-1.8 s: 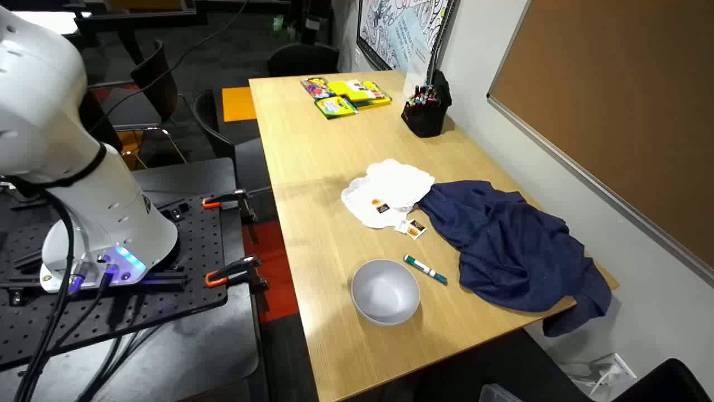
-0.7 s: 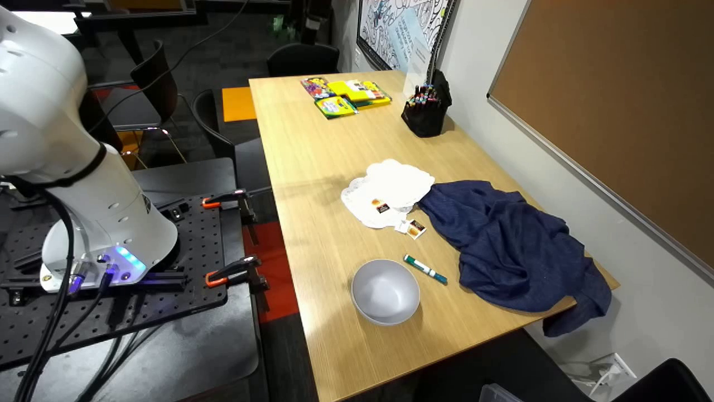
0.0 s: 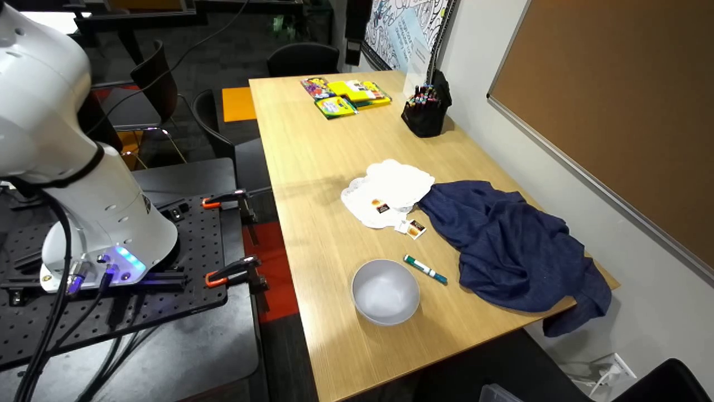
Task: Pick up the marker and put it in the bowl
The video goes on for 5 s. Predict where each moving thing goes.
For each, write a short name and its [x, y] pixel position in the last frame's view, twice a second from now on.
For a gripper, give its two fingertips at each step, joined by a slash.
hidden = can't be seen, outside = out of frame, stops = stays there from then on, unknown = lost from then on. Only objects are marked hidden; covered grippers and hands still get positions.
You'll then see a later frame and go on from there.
gripper: [356, 64]/[359, 41] [386, 111]/[395, 84] [391, 153]/[402, 127] [386, 190]/[399, 165] [385, 193]/[398, 169] [389, 209]/[403, 184] [403, 229]/[414, 206] [412, 247]/[423, 223] [412, 257]/[424, 233] [411, 263]/[422, 239] [408, 268]/[418, 246]

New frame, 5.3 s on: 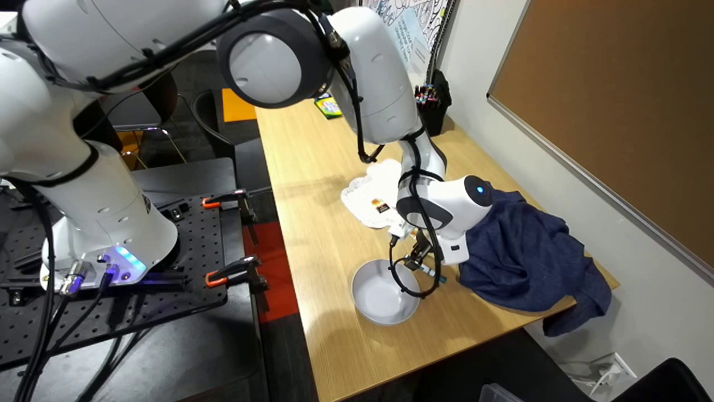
green and white marker: [425, 270] [425, 270] [426, 269] [435, 261] [430, 250] [416, 256] [400, 272] [388, 288] [382, 297] stops
gripper: [408, 267]/[416, 250] [409, 268]/[417, 253] [413, 265]/[416, 260] [420, 257]/[423, 252] [416, 245]/[419, 240] [399, 244]/[404, 240] [383, 258]/[390, 255] [381, 266]/[390, 262] [378, 269]/[404, 256] [377, 253]/[407, 237] [370, 242]/[402, 225]

